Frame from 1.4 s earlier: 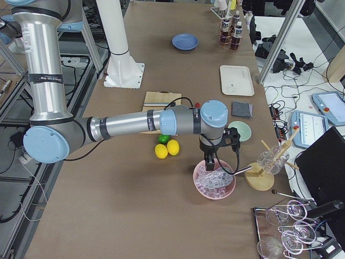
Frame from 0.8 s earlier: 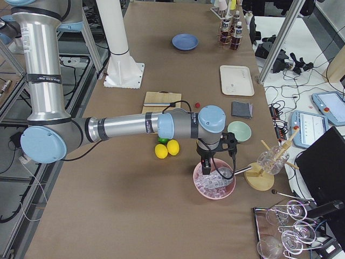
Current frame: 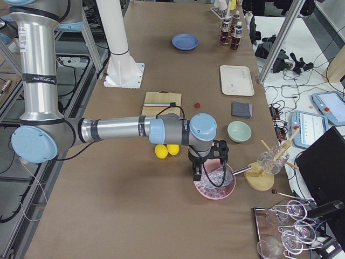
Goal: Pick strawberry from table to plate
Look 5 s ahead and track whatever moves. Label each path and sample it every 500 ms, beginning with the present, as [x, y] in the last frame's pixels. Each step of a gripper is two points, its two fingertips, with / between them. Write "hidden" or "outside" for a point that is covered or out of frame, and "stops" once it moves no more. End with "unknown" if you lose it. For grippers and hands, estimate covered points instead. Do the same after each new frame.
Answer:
robot's left gripper: outside/[195, 1] outside/[195, 1] outside/[195, 1] outside/[195, 1] outside/[196, 4] [201, 1]/[197, 6] [203, 3]/[198, 7] [198, 15]/[194, 18] [190, 30]/[188, 33] [188, 35]/[186, 37] [185, 37]/[185, 38]
robot's right gripper: [196, 157]/[196, 177] [196, 158]/[196, 177] [196, 157]/[196, 176] [197, 157]/[197, 176] [198, 156]/[198, 175] [199, 155]/[200, 174] [203, 145]/[204, 164] [204, 130]/[205, 147] [204, 124]/[204, 140] [204, 120]/[203, 136] [204, 120]/[203, 136]

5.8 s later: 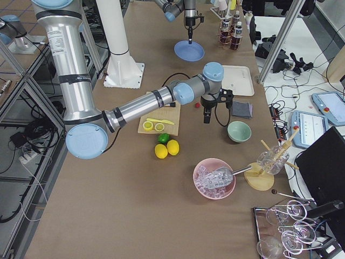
blue plate: [189, 51] [184, 60] [180, 69] [179, 73] stops
red strawberry: [197, 105] [197, 105] [197, 105] hidden hidden hidden hidden hidden [193, 79] [183, 76] [176, 75]
robot's left gripper: [190, 44]/[190, 44] [182, 60]/[182, 60] [180, 64]/[180, 64] [181, 64]/[181, 65] [183, 60]/[183, 63] [185, 58]/[185, 61] [190, 54]/[189, 58] [198, 47]/[195, 51] [203, 41]/[201, 46] [208, 32]/[205, 37] [210, 27]/[208, 31]
robot's right gripper: [207, 108]/[206, 123] [205, 101]/[204, 113] [202, 97]/[201, 109] [199, 95]/[196, 106] [199, 98]/[197, 108] [198, 102]/[197, 112] [198, 104]/[197, 108] [200, 95]/[200, 97] [197, 80]/[196, 81] [184, 73]/[183, 74] [176, 73]/[176, 74]

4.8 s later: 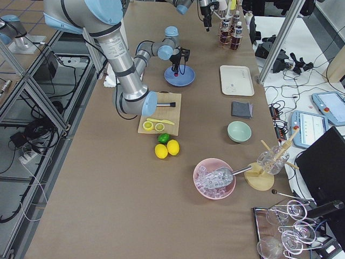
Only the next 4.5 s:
robot's left gripper: [210, 28]/[208, 32] [209, 26]/[207, 30] [209, 27]/[207, 31] [209, 26]/[207, 30] [210, 22]/[208, 26] [209, 6]/[206, 10] outside/[201, 3] outside/[198, 2] stops
robot's right gripper: [177, 73]/[177, 74] [177, 73]/[177, 75] [178, 74]/[177, 76] [179, 69]/[177, 76] [188, 61]/[185, 70] [198, 82]/[198, 93] [202, 126]/[205, 141] [191, 151]/[192, 169] [188, 155]/[189, 174] [189, 155]/[189, 174]

